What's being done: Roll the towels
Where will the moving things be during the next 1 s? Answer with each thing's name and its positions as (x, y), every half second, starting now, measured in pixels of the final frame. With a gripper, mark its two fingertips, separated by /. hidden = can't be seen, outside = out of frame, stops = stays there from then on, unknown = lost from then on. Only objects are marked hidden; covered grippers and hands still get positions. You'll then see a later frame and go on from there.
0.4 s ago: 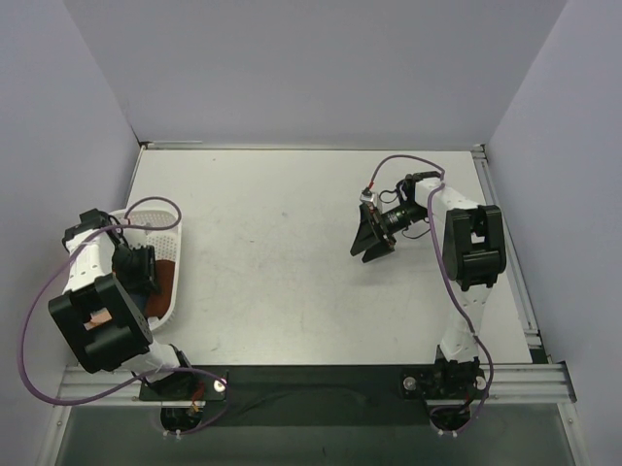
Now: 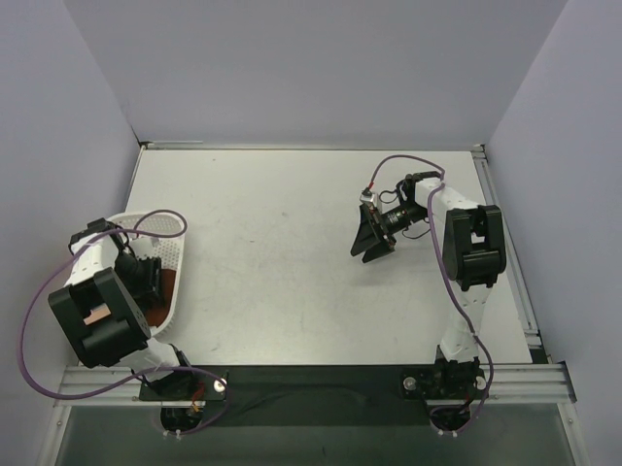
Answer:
robot's left gripper: (152, 306)/(165, 304) (124, 271)/(157, 270) (188, 203)/(219, 215)
robot's right gripper: (352, 253)/(363, 260) (354, 254)/(366, 260) (387, 235)/(405, 240)

